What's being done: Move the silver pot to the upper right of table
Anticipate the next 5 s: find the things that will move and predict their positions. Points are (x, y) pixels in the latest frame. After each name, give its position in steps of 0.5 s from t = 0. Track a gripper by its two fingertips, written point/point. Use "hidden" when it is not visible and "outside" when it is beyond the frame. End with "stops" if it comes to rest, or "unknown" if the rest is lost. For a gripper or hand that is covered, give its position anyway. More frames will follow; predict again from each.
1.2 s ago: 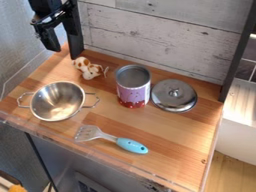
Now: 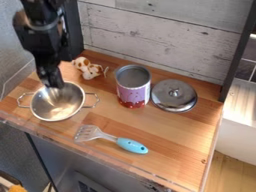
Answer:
silver pot: (58, 101) (58, 101) (58, 101) (58, 100) (58, 94) (58, 89) (57, 83) (76, 76) (114, 86) (152, 109) (170, 118)
black robot gripper: (49, 86)/(61, 87) (54, 113)/(66, 112) (60, 127)/(69, 119) (62, 129)/(68, 116) (61, 128)/(65, 113) (61, 126)/(65, 109) (56, 119)/(62, 102) (67, 119)/(77, 98) (96, 135)/(110, 111) (129, 157)/(145, 134) (149, 161)/(163, 142)

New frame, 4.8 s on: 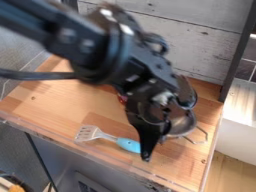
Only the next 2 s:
silver pot: (168, 118) (172, 119) (175, 119) stops
black robot gripper: (146, 161)/(161, 141) (152, 161)/(165, 144) (155, 160)/(166, 148) (149, 150)/(159, 146) (137, 133)/(147, 127)

